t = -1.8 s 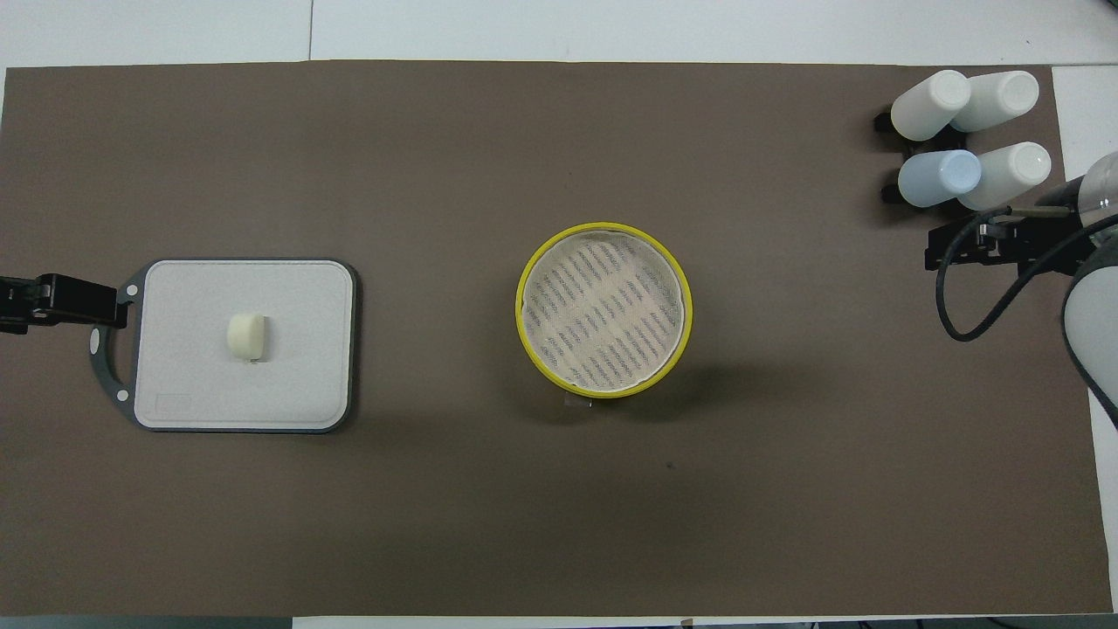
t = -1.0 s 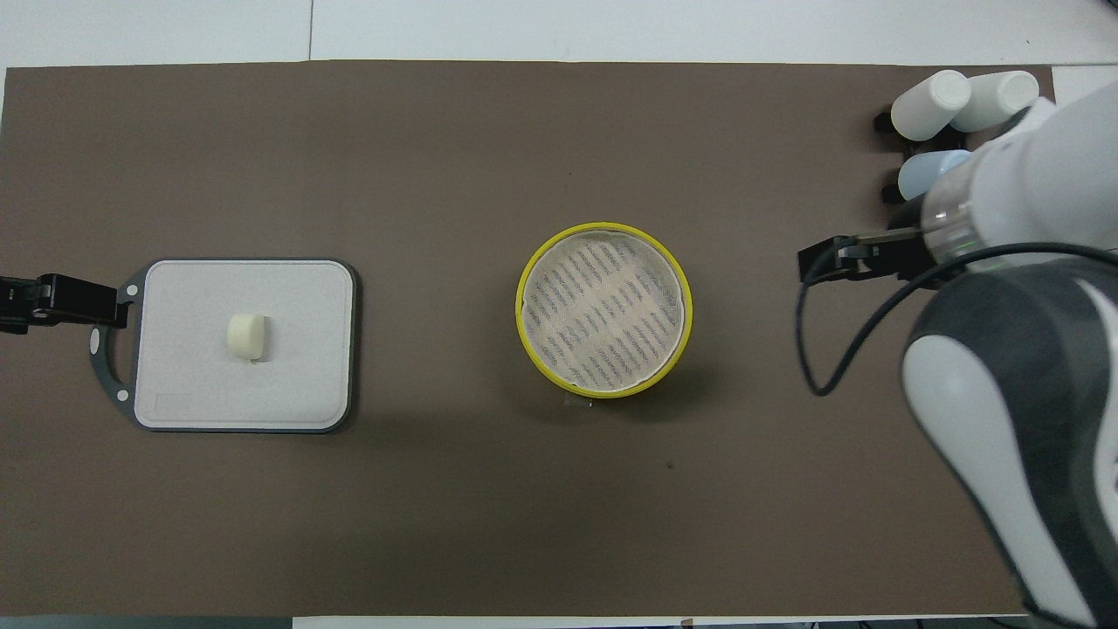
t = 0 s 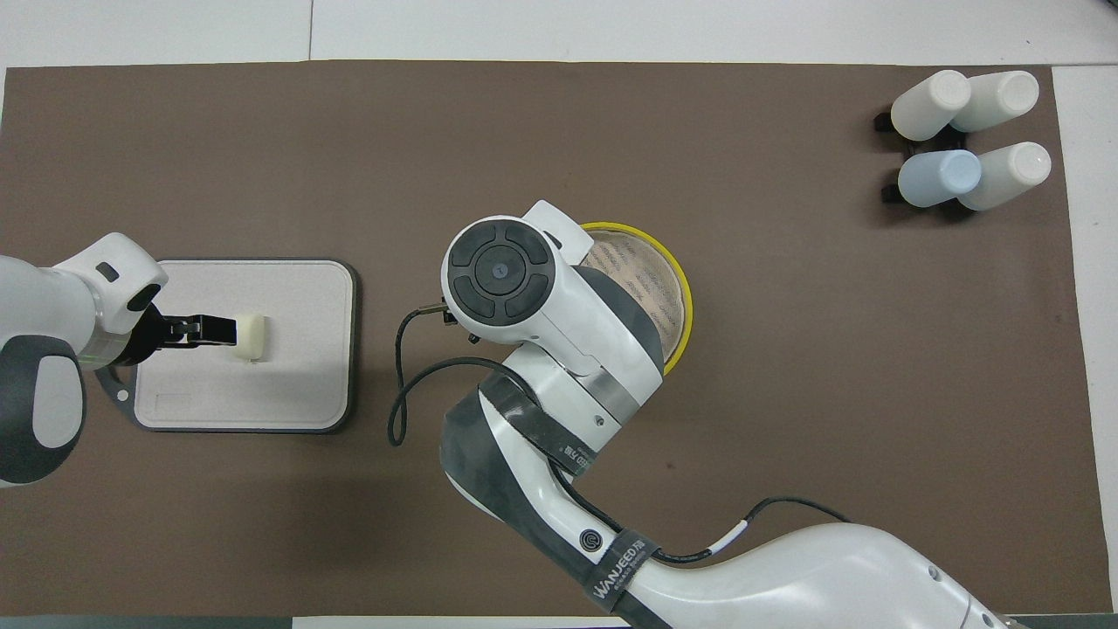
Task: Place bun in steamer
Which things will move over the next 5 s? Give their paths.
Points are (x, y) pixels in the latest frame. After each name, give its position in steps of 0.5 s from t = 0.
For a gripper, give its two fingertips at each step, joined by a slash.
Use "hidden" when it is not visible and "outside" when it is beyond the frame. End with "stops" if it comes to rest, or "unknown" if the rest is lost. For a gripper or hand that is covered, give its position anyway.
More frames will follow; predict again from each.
small white bun: (248, 335) (248, 335) (248, 335) (248, 335) (261, 315) (356, 295) hidden hidden hidden hidden (599, 295)
yellow-rimmed steamer lid: (603, 309) (603, 309) (603, 309) (603, 309) (681, 264) (804, 221) (895, 220) (913, 234) (911, 236) (898, 235) (839, 238)
robot's left gripper: (227, 334)/(157, 339) (267, 329)/(205, 335) (273, 331)/(214, 337) (255, 333)/(240, 334) (252, 325)/(243, 325) (349, 271)/(337, 274) (537, 292)/(525, 296) (598, 296)/(587, 299) (608, 291)/(574, 300) (595, 268)/(531, 290) (426, 212)/(352, 245)
robot's right gripper: (549, 305)/(477, 313) (541, 328)/(486, 335) (530, 334)/(510, 337) (526, 332)/(519, 333) (569, 291)/(561, 292) (722, 246)/(714, 249) (833, 251)/(826, 254) (835, 268)/(827, 271) (835, 270)/(827, 273) (828, 270)/(820, 273) (760, 265)/(752, 267)

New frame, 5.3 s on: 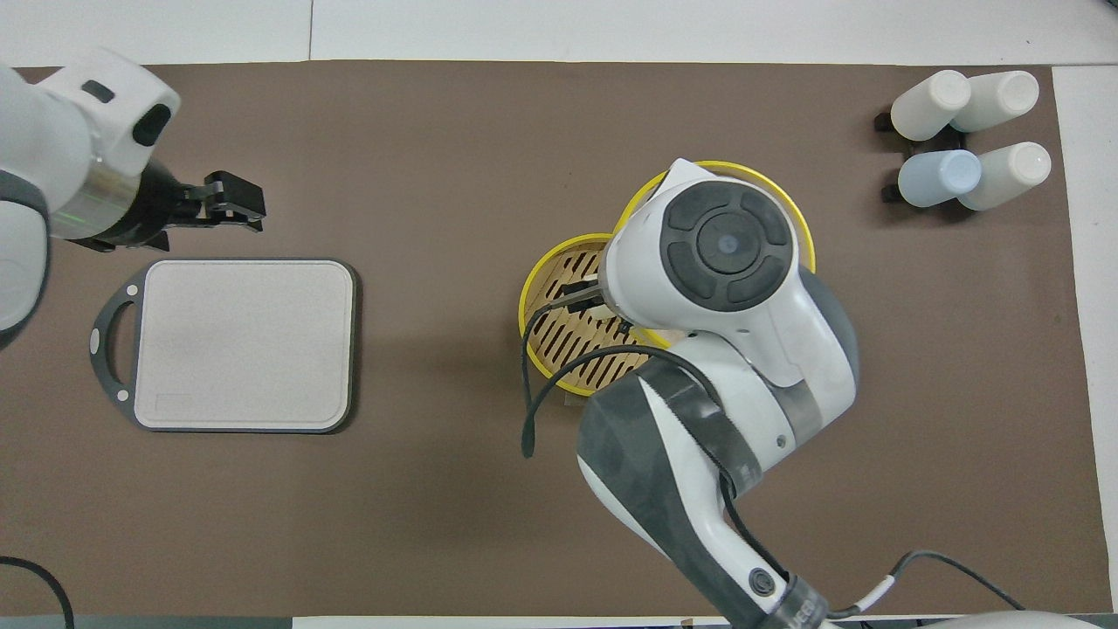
yellow-rimmed steamer lid: (716, 259) (630, 299) (616, 308) (601, 311) stops
robot's left gripper: (247, 221)/(161, 240) (161, 246)/(71, 256) (163, 250)/(73, 259) (157, 261)/(65, 271) (160, 269)/(69, 280) stops
robot's right gripper: (615, 288)/(607, 290) (543, 323)/(536, 325) (534, 327)/(527, 329) (519, 330)/(512, 331) (522, 326)/(515, 328) (523, 327)/(516, 328) (539, 314)/(508, 319) (661, 271)/(584, 282) (843, 256)/(758, 262) (911, 309)/(822, 318) (927, 299)/(844, 309)

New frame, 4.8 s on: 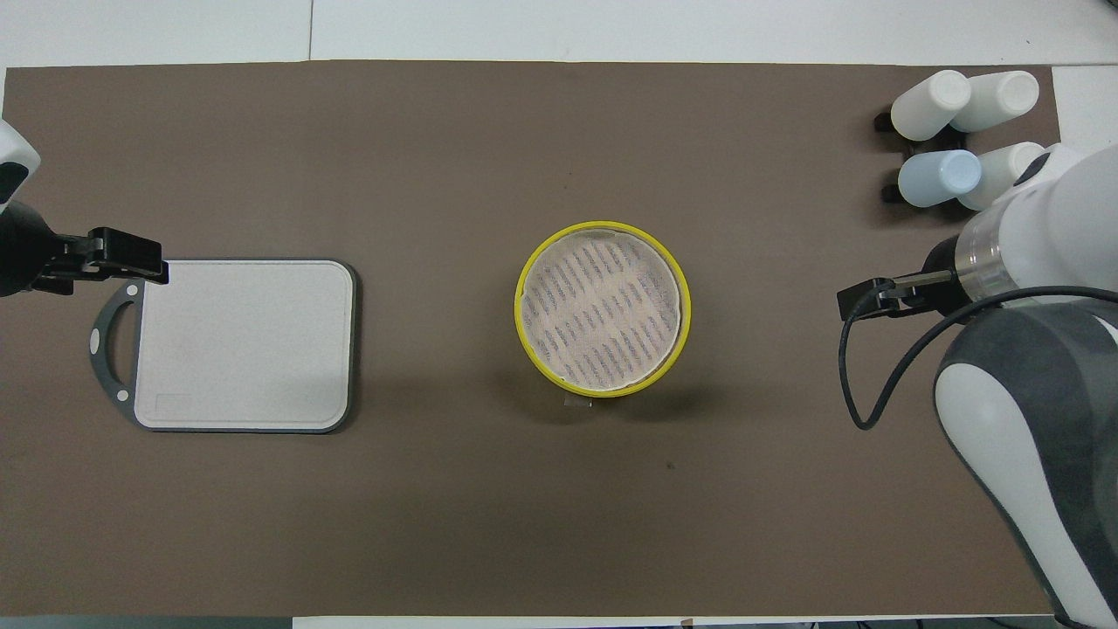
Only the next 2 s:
robot's right gripper: (934, 303)/(849, 312) (928, 293)/(844, 303) (962, 280)/(876, 284) (971, 275)/(884, 278) (988, 276)/(898, 280)

